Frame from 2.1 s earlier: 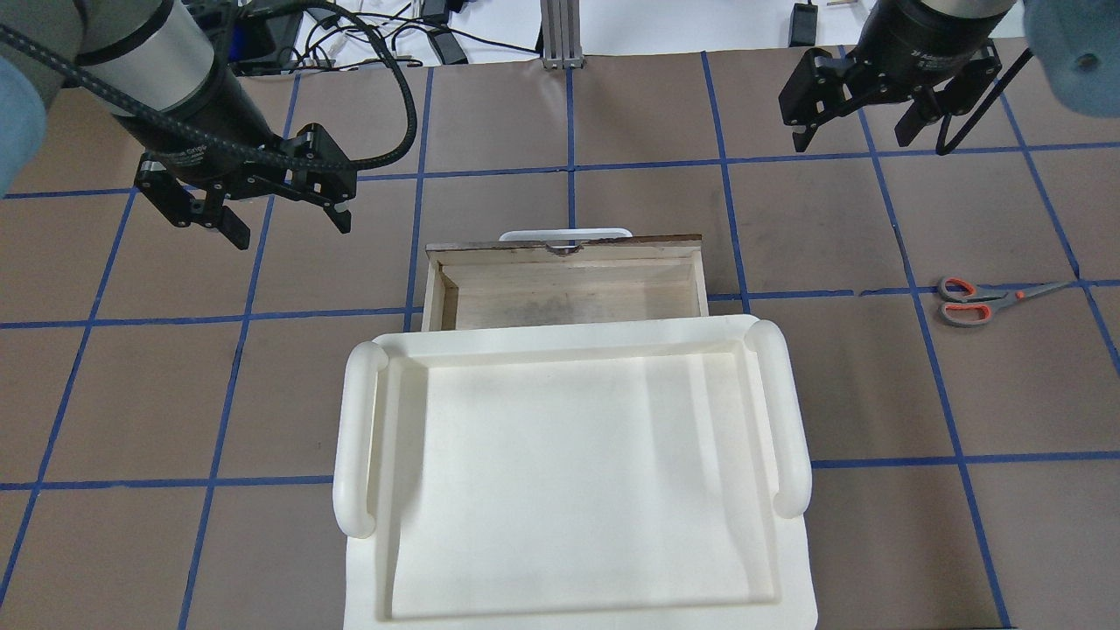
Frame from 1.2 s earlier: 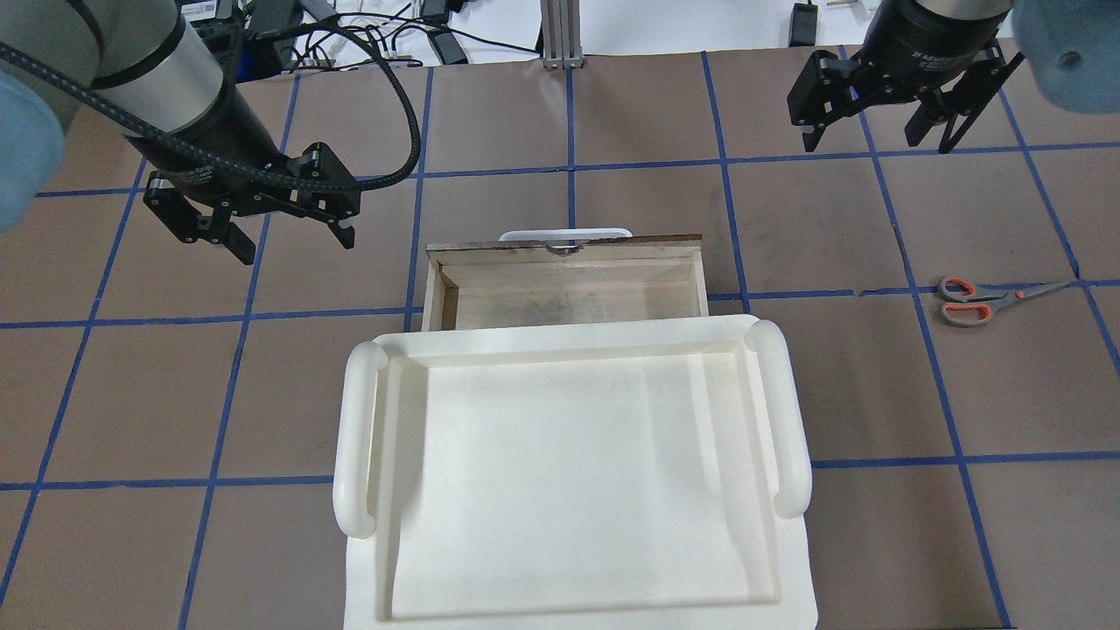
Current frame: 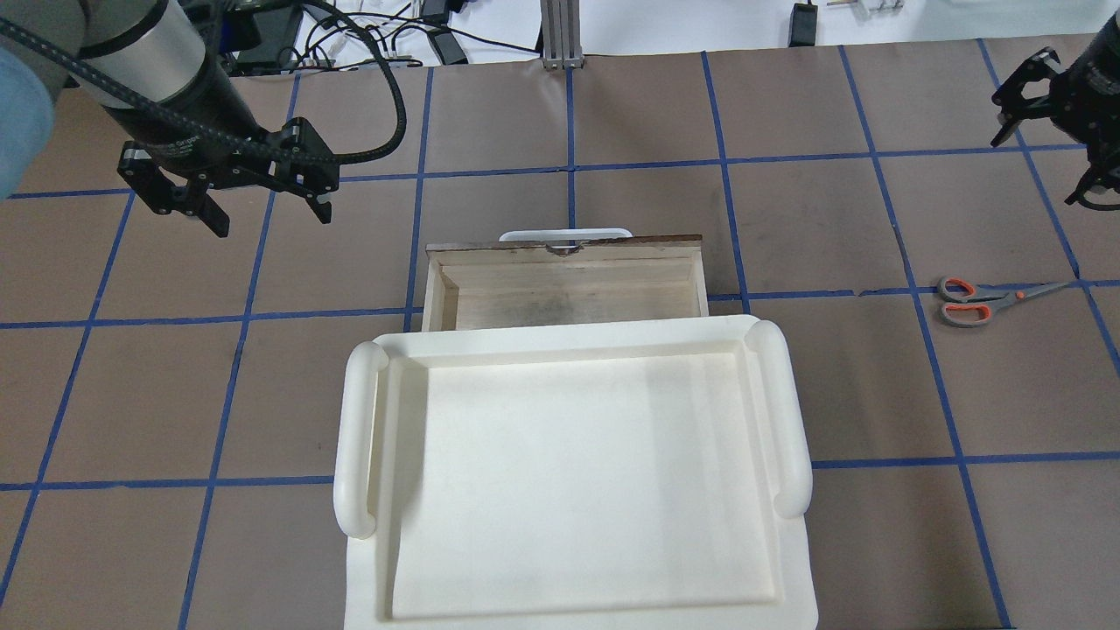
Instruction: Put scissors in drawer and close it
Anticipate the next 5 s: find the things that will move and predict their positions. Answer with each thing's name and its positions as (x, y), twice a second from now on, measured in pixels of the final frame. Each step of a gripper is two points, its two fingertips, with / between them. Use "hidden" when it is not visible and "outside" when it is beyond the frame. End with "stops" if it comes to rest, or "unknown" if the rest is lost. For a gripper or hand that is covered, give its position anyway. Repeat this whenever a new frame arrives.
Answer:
orange and grey scissors: (997, 297) (997, 297) (997, 297) (997, 297) (997, 297) (997, 297) (997, 297) (997, 295) (996, 292) (997, 290) (1003, 266)
robot's left gripper: (229, 229)/(324, 216) (233, 229)/(326, 216) (233, 229)/(326, 217) (234, 229)/(327, 217) (234, 214)/(326, 203) (235, 212)/(327, 201) (234, 211)/(326, 200) (207, 197)/(300, 183) (199, 196)/(292, 181) (216, 207)/(308, 193) (224, 222)/(318, 208)
robot's right gripper: (1001, 145)/(1069, 197) (1012, 199)/(1057, 255) (1010, 263)/(1046, 317) (1006, 266)/(1036, 320) (999, 269)/(1023, 318) (996, 275)/(1016, 316) (994, 279)/(1011, 313) (990, 283)/(1003, 309) (991, 287)/(1001, 305) (991, 287)/(1001, 305) (1000, 261)/(1011, 280)

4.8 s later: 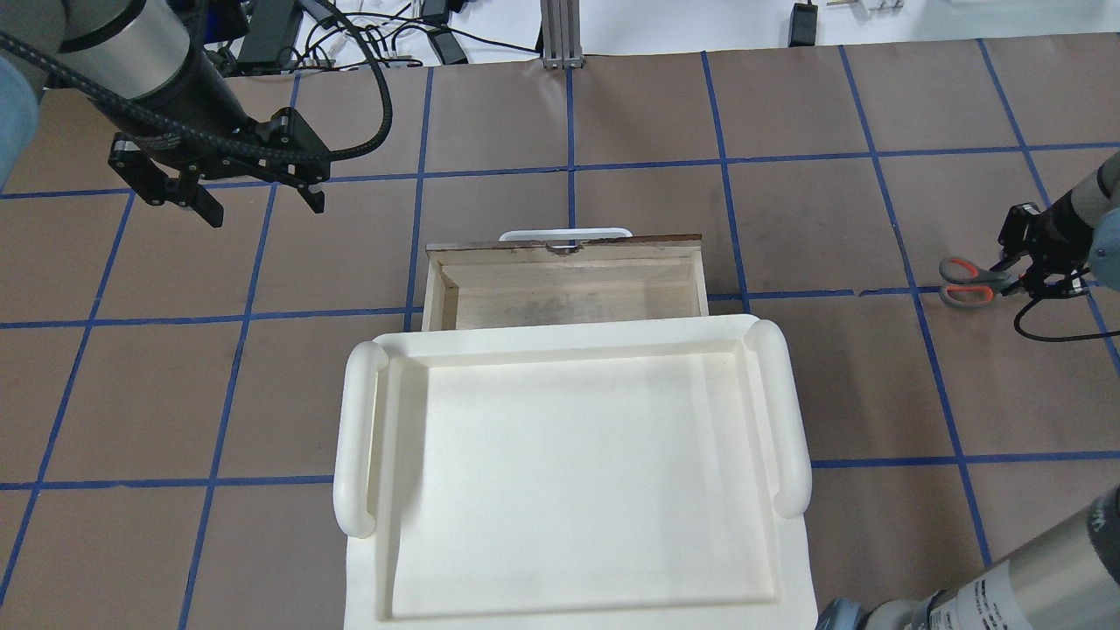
orange and grey scissors: (1003, 278) (991, 238) (906, 199) (787, 183) (682, 199) (607, 227) (580, 245) (568, 259) (565, 267) (561, 289) (561, 304)
robot's left gripper: (222, 219)/(316, 205) (226, 226)/(319, 212) (226, 227)/(320, 213) (226, 228)/(319, 213) (226, 229)/(320, 215) (226, 229)/(319, 215) (226, 229)/(319, 215) (225, 228)/(318, 215) (225, 230)/(318, 217) (231, 234)/(324, 220) (237, 239)/(328, 226)
robot's right gripper: (997, 274)/(1007, 292) (988, 231)/(1000, 250) (904, 189)/(916, 210) (785, 166)/(796, 188) (681, 190)/(689, 213) (612, 225)/(615, 250) (588, 242)/(589, 266) (583, 256)/(583, 280) (582, 265)/(582, 288) (579, 286)/(579, 309) (576, 303)/(577, 326)

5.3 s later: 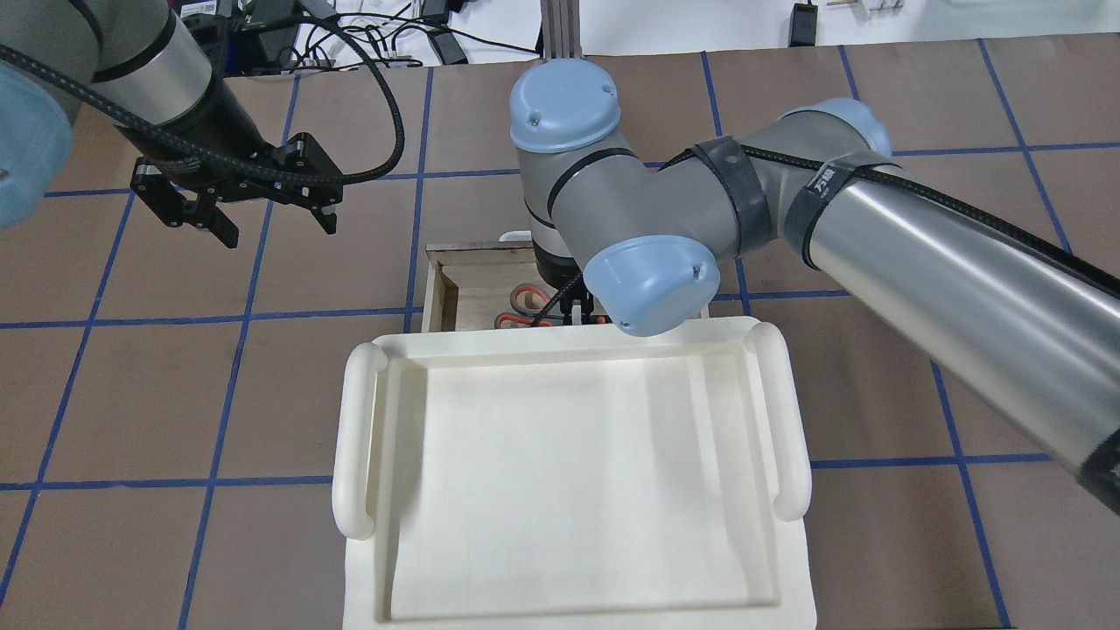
robot's left gripper: (238, 240)/(329, 226) (236, 237)/(327, 225) (229, 224)/(321, 212) (240, 221)/(329, 207) (273, 202)/(356, 189) (351, 167)/(429, 154) (440, 171)/(512, 154) (492, 184)/(559, 166) (518, 206)/(583, 191) (523, 221)/(587, 209) (523, 230)/(587, 221)
robot's right gripper: (579, 313)/(579, 336) (580, 317)/(580, 339) (576, 311)/(577, 344) (567, 265)/(569, 323) (609, 212)/(622, 272) (703, 162)/(758, 219) (726, 161)/(819, 187) (752, 155)/(851, 159) (764, 149)/(862, 149) (756, 153)/(854, 152) (756, 152)/(853, 151)

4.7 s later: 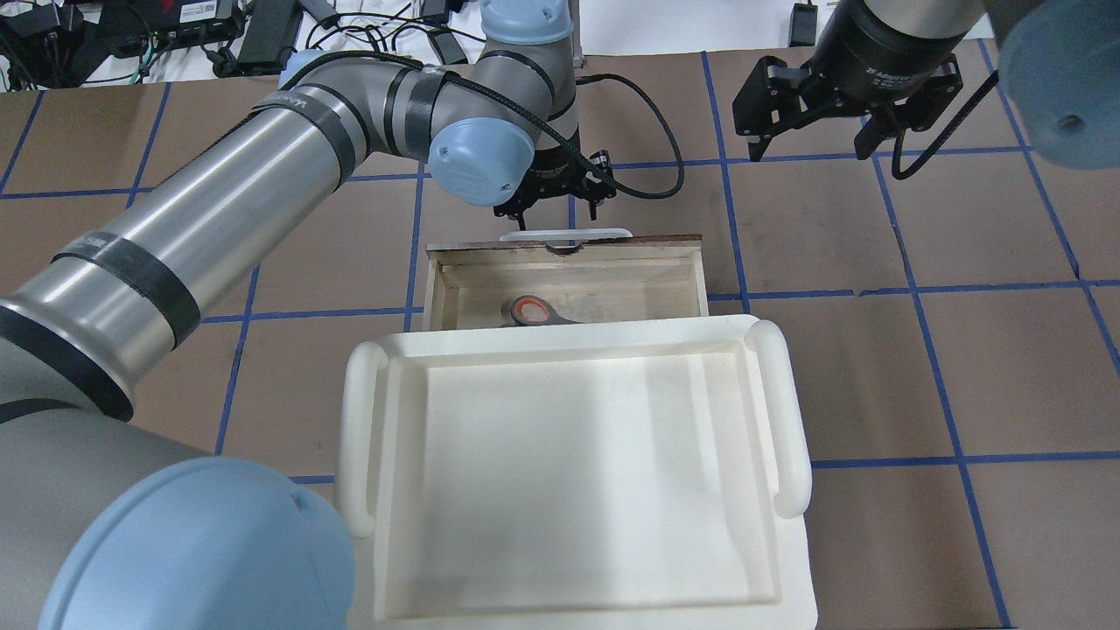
wooden drawer with white handle: (565, 294) (565, 294) (562, 301) (561, 319) (561, 339) hidden hidden hidden hidden hidden hidden
robot's left gripper: (523, 224)/(588, 213) (524, 233)/(588, 224) (523, 246)/(589, 238) (517, 262)/(585, 254) (524, 277)/(593, 268) (518, 306)/(588, 298) (528, 339)/(599, 328) (529, 357)/(601, 347) (536, 327)/(606, 316) (522, 267)/(594, 257) (467, 240)/(552, 234)
robot's right gripper: (756, 152)/(853, 152) (757, 152)/(854, 151) (760, 158)/(856, 155) (759, 162)/(855, 157) (759, 163)/(854, 158) (758, 165)/(854, 160) (757, 167)/(853, 162) (768, 167)/(864, 157) (777, 177)/(872, 163) stops

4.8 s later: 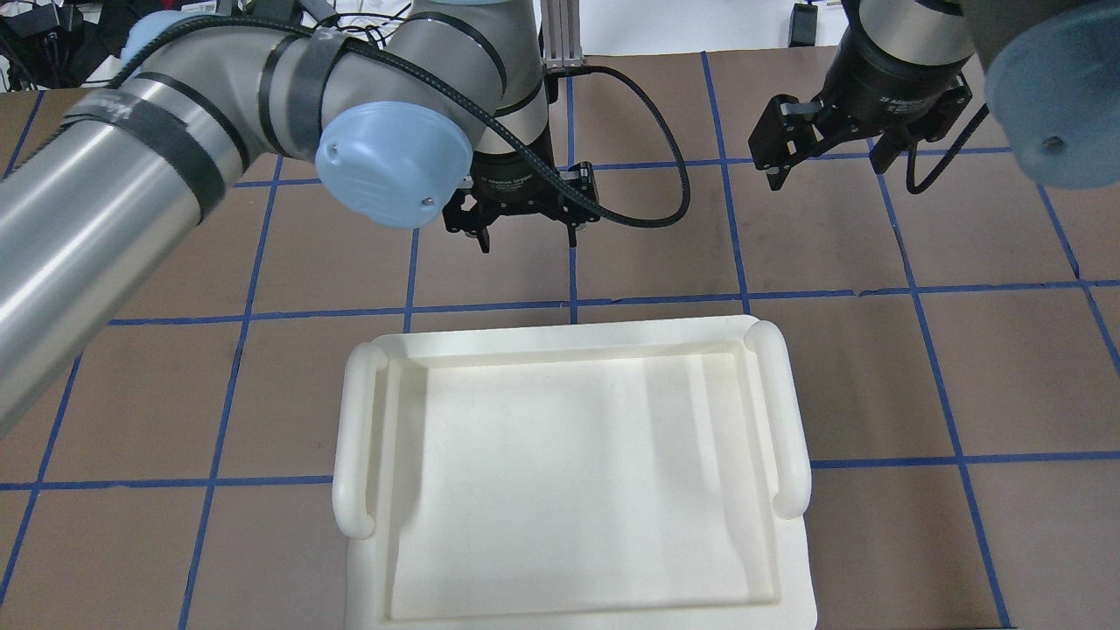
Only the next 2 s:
robot's left gripper: (487, 246)/(567, 239) (420, 249)/(513, 240) (356, 257)/(451, 246) (279, 236)/(377, 223) (265, 207)/(361, 193)

